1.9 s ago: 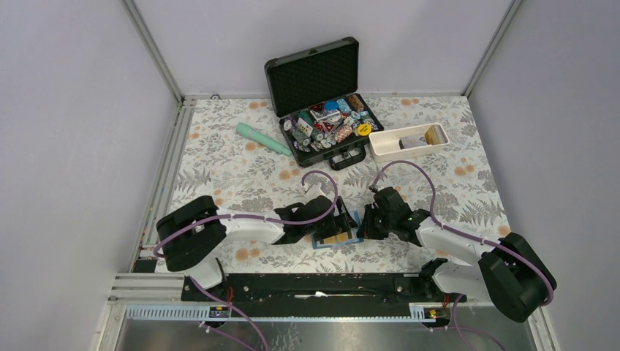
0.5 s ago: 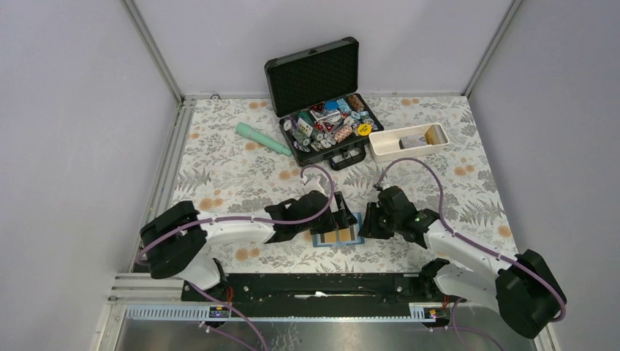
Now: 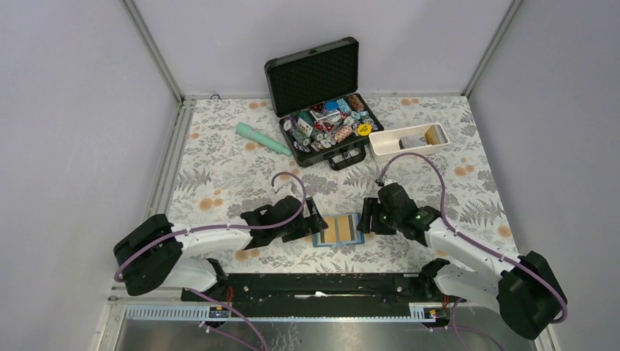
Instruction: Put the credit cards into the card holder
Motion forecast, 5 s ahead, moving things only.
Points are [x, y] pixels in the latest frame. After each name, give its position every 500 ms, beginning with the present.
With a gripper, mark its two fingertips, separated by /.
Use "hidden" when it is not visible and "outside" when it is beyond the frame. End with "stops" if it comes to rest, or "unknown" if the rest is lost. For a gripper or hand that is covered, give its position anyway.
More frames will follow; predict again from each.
blue card holder: [337, 230] [335, 230] [332, 227] [329, 226] [330, 227] [329, 227] [328, 227] [327, 225] stops
robot's left gripper: [303, 232]/[326, 225] [302, 232]/[323, 223] [310, 229]/[330, 220] [314, 227]/[333, 218] [314, 228]/[333, 219] [303, 222]/[321, 214] [296, 223]/[314, 214] [294, 219]/[312, 211] [301, 227]/[320, 218] [308, 227]/[327, 219] [312, 227]/[323, 223]
robot's right gripper: [358, 227]/[373, 228] [360, 227]/[364, 227] [351, 219]/[351, 219] [339, 217]/[339, 217] [333, 215]/[333, 215] [321, 221]/[321, 221] [310, 215]/[321, 214] [317, 197]/[334, 194] [337, 225]/[349, 224] [330, 226]/[341, 226] [326, 225]/[335, 226]

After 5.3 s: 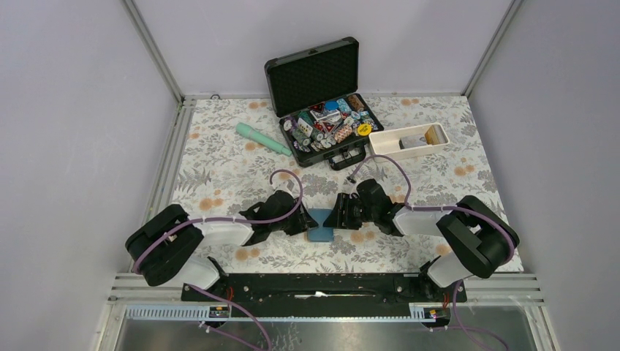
blue card holder: [321, 225] [318, 227] [310, 206] [307, 196] [306, 195] [316, 183] [320, 178] [314, 181] [310, 184] [307, 186] hidden
robot's left gripper: [312, 227]/[317, 225] [312, 227]/[313, 227] [302, 203]/[304, 203] [300, 198]/[301, 198] [300, 197]/[301, 197] [285, 191]/[305, 188] [283, 187]/[309, 182] [294, 190]/[320, 182] [293, 190]/[316, 179] [297, 187]/[319, 175] [301, 187]/[319, 178]
robot's right gripper: [324, 224]/[332, 226] [323, 224]/[334, 226] [321, 209]/[330, 207] [316, 209]/[321, 207] [314, 210]/[315, 209] [321, 197]/[321, 197] [336, 196]/[336, 196] [326, 195]/[326, 195] [320, 198]/[320, 198] [318, 200]/[318, 200] [319, 204]/[319, 204]

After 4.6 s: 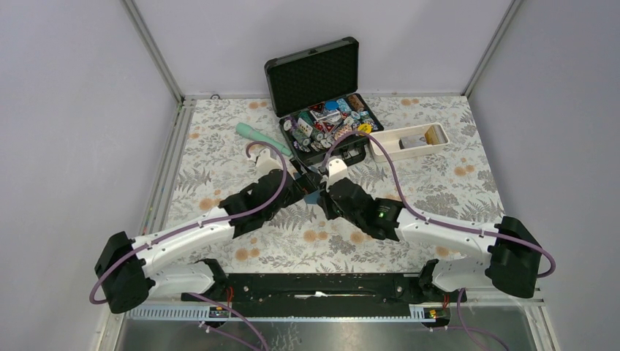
blue card holder: [307, 186] hidden hidden [298, 192] [301, 198] [304, 204] [306, 207] [306, 204] stops
robot's left gripper: [298, 188]/[320, 176] [303, 188]/[317, 181] [306, 187]/[308, 186] [295, 184]/[298, 182] [300, 186]/[301, 187] [305, 194]/[306, 195] [308, 196]/[308, 197] [304, 193]/[310, 199] [305, 195]/[306, 195] [299, 190]/[300, 190] [302, 198]/[302, 199]
robot's right gripper: [319, 200]/[319, 200] [315, 208]/[315, 208] [314, 210]/[314, 209] [311, 204]/[331, 190] [314, 208]/[323, 199] [316, 213]/[316, 206] [316, 212]/[316, 210] [315, 206]/[315, 206] [316, 206]/[317, 204] [335, 196]/[339, 188] [334, 193]/[333, 189]

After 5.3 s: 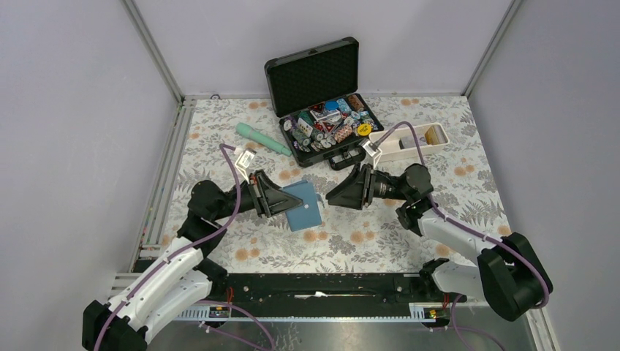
robot's right gripper: [328, 200]/[326, 195] [320, 201]/[316, 196] [315, 203]/[311, 198] [312, 207]/[307, 202] [310, 207]/[306, 203] [308, 209]/[305, 205] [308, 204]/[305, 199] [308, 203]/[305, 199] [306, 205]/[304, 202] [305, 207]/[303, 202] [308, 202]/[309, 197]

